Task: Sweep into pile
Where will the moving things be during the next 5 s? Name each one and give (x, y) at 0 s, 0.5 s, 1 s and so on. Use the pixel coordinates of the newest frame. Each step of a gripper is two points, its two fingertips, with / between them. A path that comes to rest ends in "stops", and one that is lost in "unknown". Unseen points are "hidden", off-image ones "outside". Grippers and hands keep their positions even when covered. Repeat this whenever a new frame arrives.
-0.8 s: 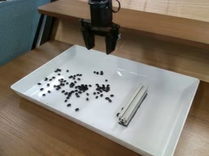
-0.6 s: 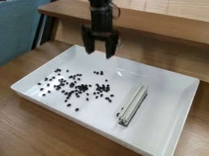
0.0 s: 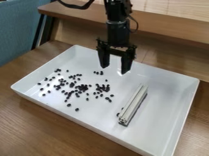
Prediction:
silver aluminum bar: (133, 105) (133, 105) (133, 105) (133, 105) (134, 104) (127, 103) (121, 102) (107, 96) (93, 90) (78, 85) (66, 82)
black beans: (78, 87) (78, 87) (78, 87) (78, 87) (78, 87) (78, 87) (78, 87) (75, 85) (72, 84) (69, 82) (62, 81)
black robot gripper: (104, 68)/(123, 74) (110, 78)/(131, 84) (122, 89)/(144, 97) (127, 100)/(150, 110) (131, 102)/(142, 108) (125, 101)/(136, 108) (120, 100)/(130, 108) (106, 94)/(116, 102) (92, 87)/(102, 95) (79, 81)/(88, 88) (67, 78)/(76, 85)

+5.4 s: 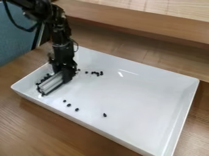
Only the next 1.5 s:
black robot gripper: (57, 75)/(66, 83) (54, 74)/(66, 82) (50, 68)/(66, 73) (47, 62)/(64, 64)

